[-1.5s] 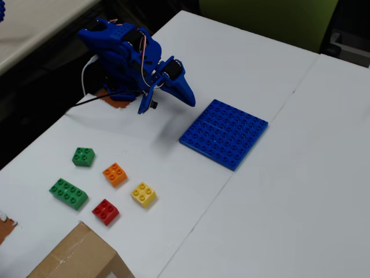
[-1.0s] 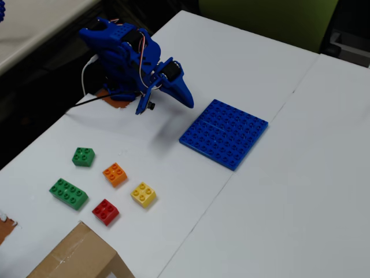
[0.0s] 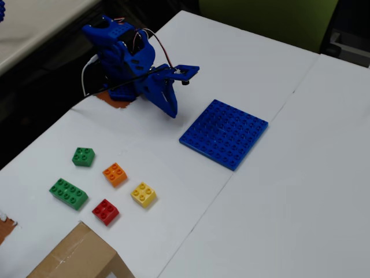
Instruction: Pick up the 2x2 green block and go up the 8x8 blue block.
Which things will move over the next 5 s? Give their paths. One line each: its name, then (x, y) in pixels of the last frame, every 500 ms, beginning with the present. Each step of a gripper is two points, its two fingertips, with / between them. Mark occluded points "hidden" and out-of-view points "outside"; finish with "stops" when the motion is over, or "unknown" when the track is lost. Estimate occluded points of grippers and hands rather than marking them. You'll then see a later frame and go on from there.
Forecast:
green 2x2 block: (84, 157) (84, 157) (84, 157) (84, 157) (84, 156) (85, 155) (85, 155) (86, 155) (87, 154) (114, 127) (148, 93)
blue robot gripper: (174, 118)/(176, 115) (135, 129)/(142, 121) (96, 140)/(108, 128) (71, 156)/(89, 140) (67, 163)/(86, 145) (70, 155)/(89, 138) (76, 156)/(94, 139) (76, 161)/(94, 145) (79, 163)/(91, 147) (107, 136)/(118, 121) (141, 102)/(151, 87)

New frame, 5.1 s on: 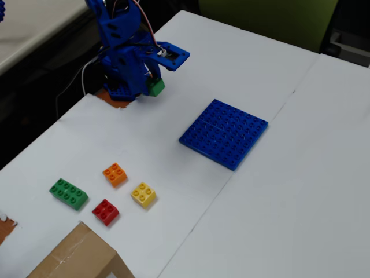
green 2x2 block: (155, 86) (183, 85) (211, 84) (224, 87) (224, 90) (224, 92) (224, 92) (224, 93) (225, 95) (225, 97) (225, 99)
blue robot gripper: (147, 95)/(158, 80) (175, 94)/(186, 79) (203, 94)/(215, 78) (216, 96)/(227, 81) (217, 99)/(228, 84) (216, 100)/(228, 86) (216, 100)/(228, 86) (216, 102)/(228, 87) (217, 104)/(228, 89) (218, 106)/(229, 91) (218, 108)/(229, 93)

